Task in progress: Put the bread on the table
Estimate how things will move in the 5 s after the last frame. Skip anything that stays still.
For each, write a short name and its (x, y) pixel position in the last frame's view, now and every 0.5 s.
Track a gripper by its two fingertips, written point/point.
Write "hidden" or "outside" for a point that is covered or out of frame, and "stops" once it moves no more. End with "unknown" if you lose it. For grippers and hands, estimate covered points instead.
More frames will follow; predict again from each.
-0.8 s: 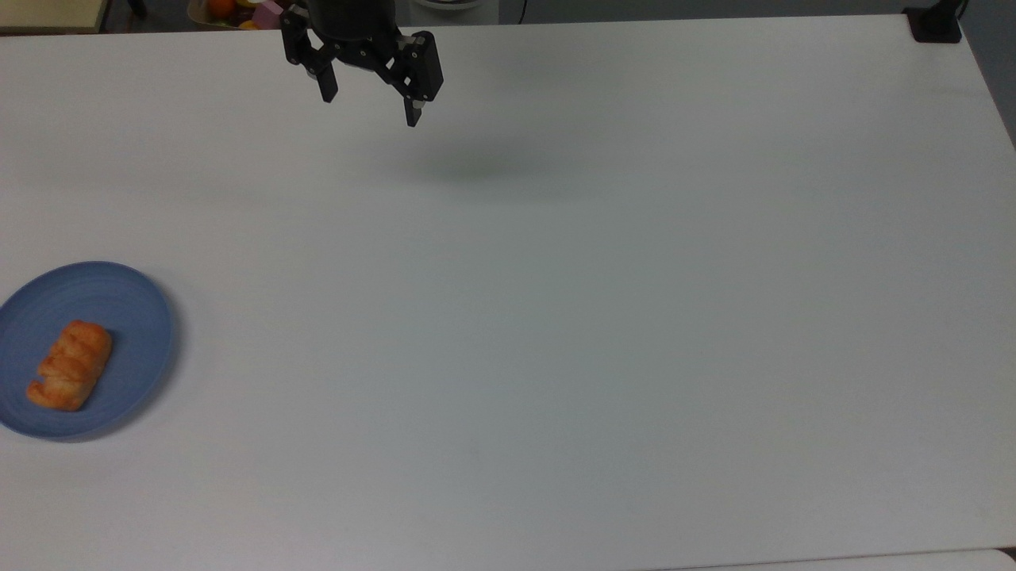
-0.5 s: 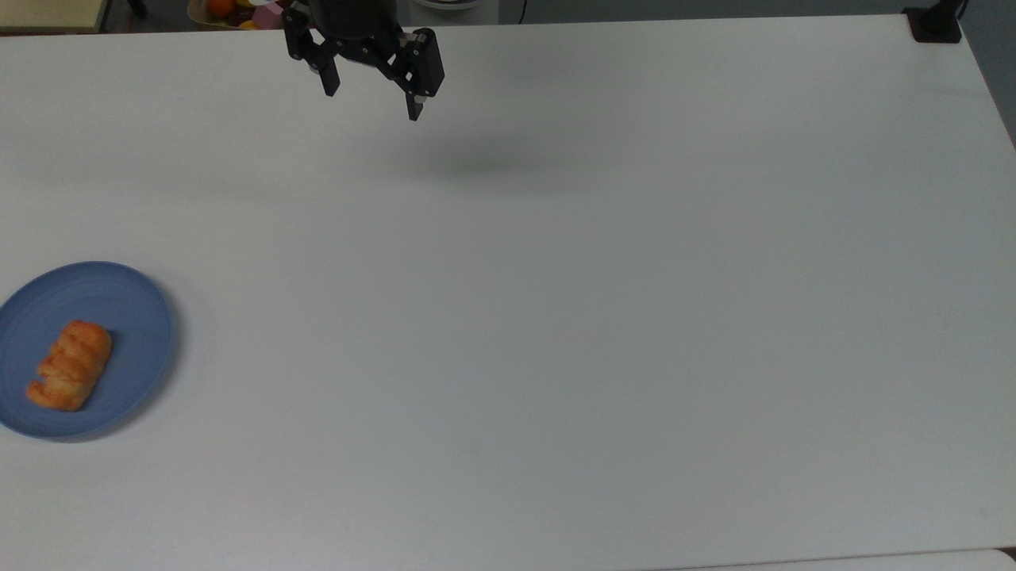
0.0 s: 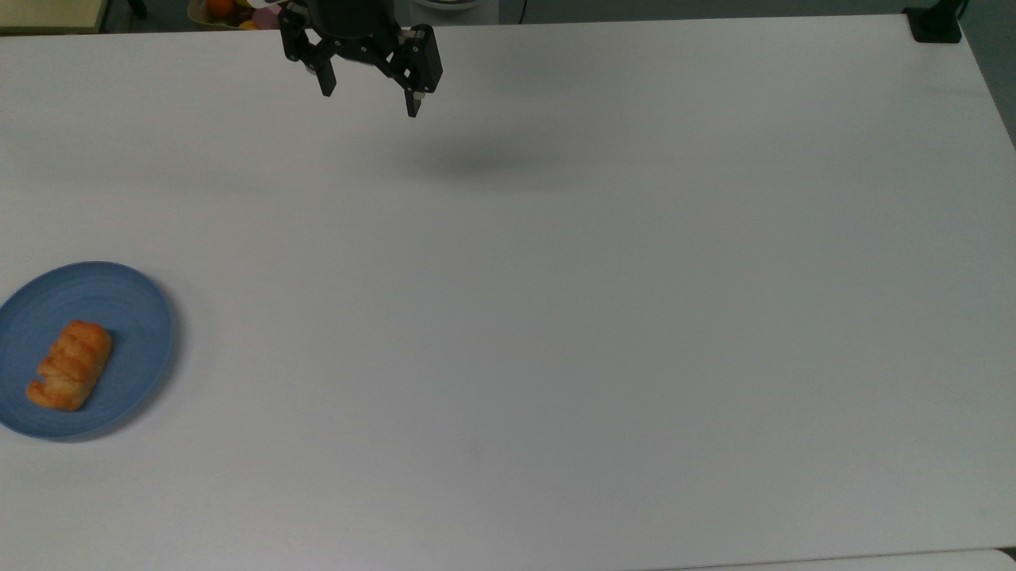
golden-brown bread: (70, 366) (70, 366) (70, 366) (70, 366) (70, 366) (70, 366) (68, 370) (61, 372) (106, 355) (217, 339) (403, 325)
gripper: (335, 92)/(412, 111) (288, 100)/(367, 113) (139, 196)/(211, 217) (50, 276)/(111, 307) (27, 313)/(86, 346) (37, 333)/(94, 365) (57, 354)/(81, 366) (54, 359)/(62, 362) (22, 332)/(29, 335) (198, 326)/(207, 327) (404, 313)/(413, 313)

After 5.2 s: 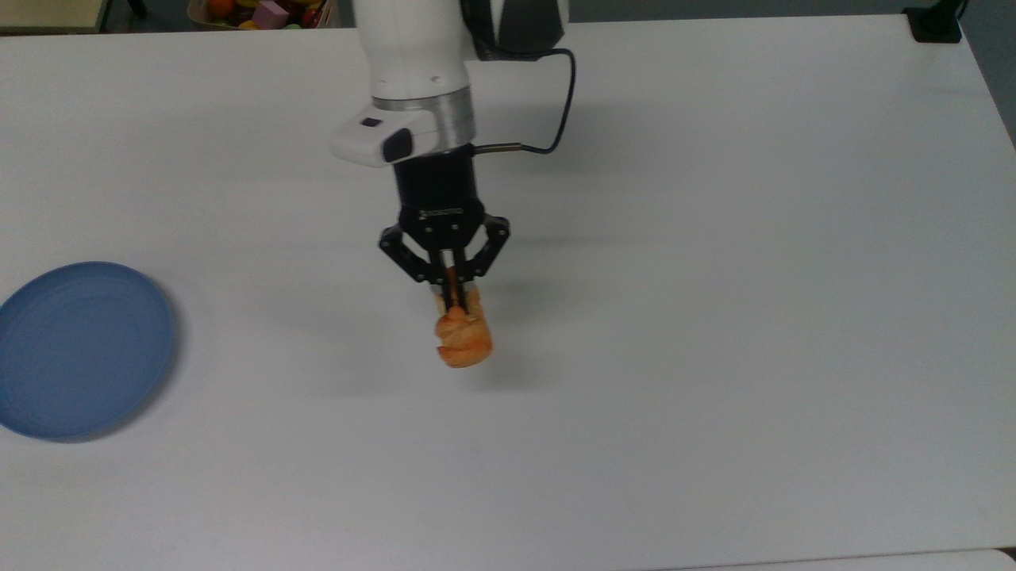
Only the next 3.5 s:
golden-brown bread: (460, 320) (524, 322) (538, 330) (530, 331) stops
gripper: (449, 311)/(457, 311) (524, 316)/(532, 315) (532, 327)/(542, 326) (505, 324)/(566, 318) (498, 321)/(568, 316) (470, 255)/(545, 266) (412, 140)/(490, 152) (356, 74)/(434, 83)

